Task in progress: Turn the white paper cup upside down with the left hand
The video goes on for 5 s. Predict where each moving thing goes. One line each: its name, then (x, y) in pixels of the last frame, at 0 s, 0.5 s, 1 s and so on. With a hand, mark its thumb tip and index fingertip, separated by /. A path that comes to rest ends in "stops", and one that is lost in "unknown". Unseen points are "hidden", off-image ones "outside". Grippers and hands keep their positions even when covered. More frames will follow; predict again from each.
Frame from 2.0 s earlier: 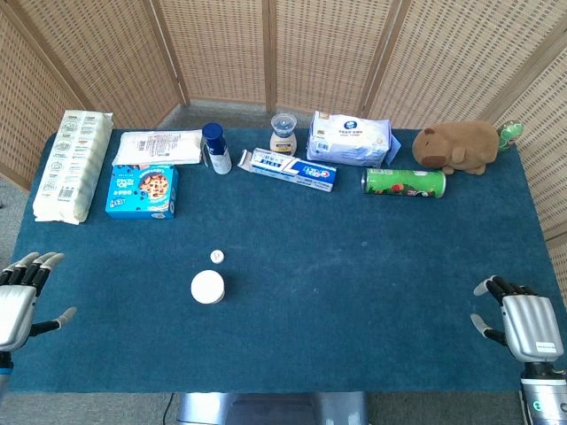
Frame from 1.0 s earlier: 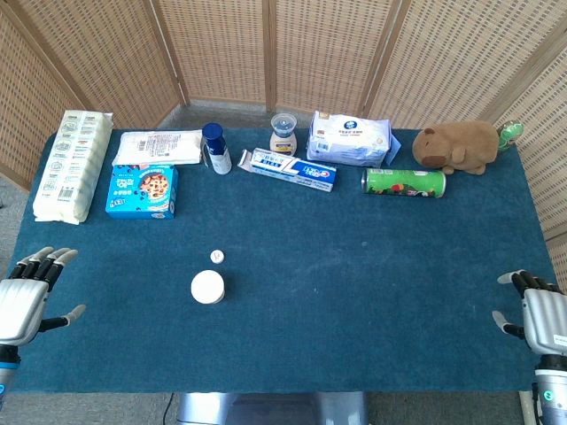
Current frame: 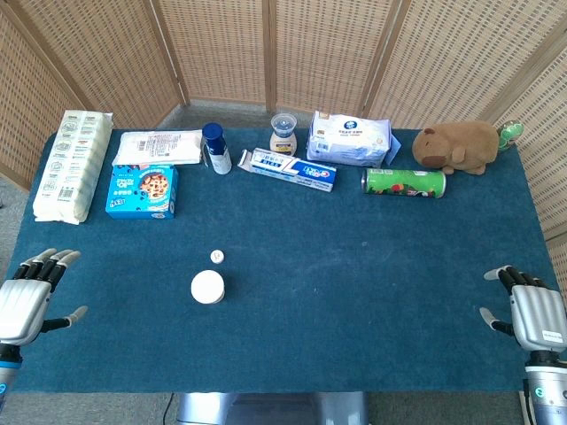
white paper cup: (208, 287) (208, 287) (208, 287) (208, 287) (208, 287) (208, 287) (210, 288) (220, 286) (230, 277) (226, 278) (214, 298)
left hand: (86, 307)/(80, 253) (99, 307)/(97, 253) (127, 304)/(134, 251) (180, 307)/(197, 258) (206, 309)/(226, 265) (208, 307)/(224, 269) (210, 304)/(220, 271) (222, 296)/(225, 266) (230, 285)/(231, 254) (225, 286)/(235, 246) (218, 299)/(234, 254)

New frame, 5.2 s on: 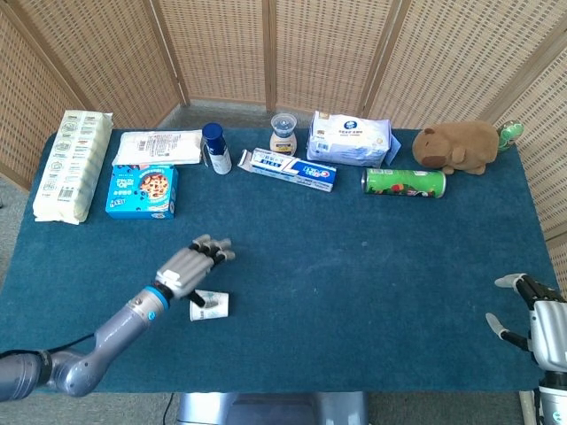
white paper cup: (209, 305) (210, 312) (210, 304) (209, 299) (207, 296) (206, 291) (205, 270) (207, 243) (216, 240) (227, 241) (231, 243)
left hand: (215, 304)/(234, 257) (212, 330)/(235, 283) (218, 321)/(231, 286) (222, 315)/(231, 285) (220, 310)/(227, 282) (218, 306)/(225, 278) (216, 281)/(219, 253) (215, 247)/(217, 221) (222, 241)/(224, 217) (233, 242)/(235, 218) (239, 246)/(241, 222)

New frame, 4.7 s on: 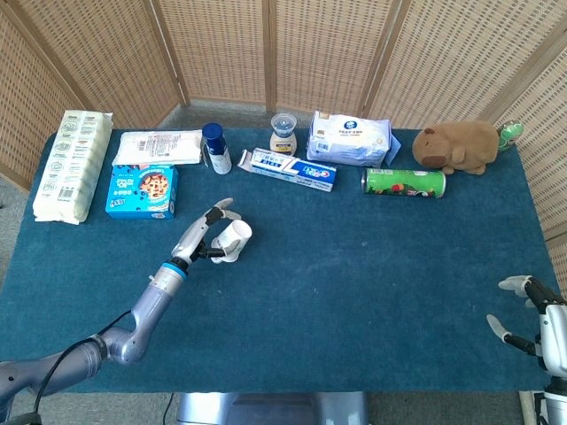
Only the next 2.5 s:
white paper cup: (231, 241) (230, 245) (225, 249) (217, 253) stops
left hand: (238, 241)/(240, 218) (239, 250)/(242, 225) (220, 260)/(221, 227) (200, 265)/(201, 227) (156, 280)/(153, 235) (105, 312)/(95, 262)
right hand: (488, 315)/(499, 285) (489, 317)/(501, 286) (488, 318)/(501, 287) (488, 320)/(501, 289) (482, 320)/(491, 289) (465, 322)/(470, 291)

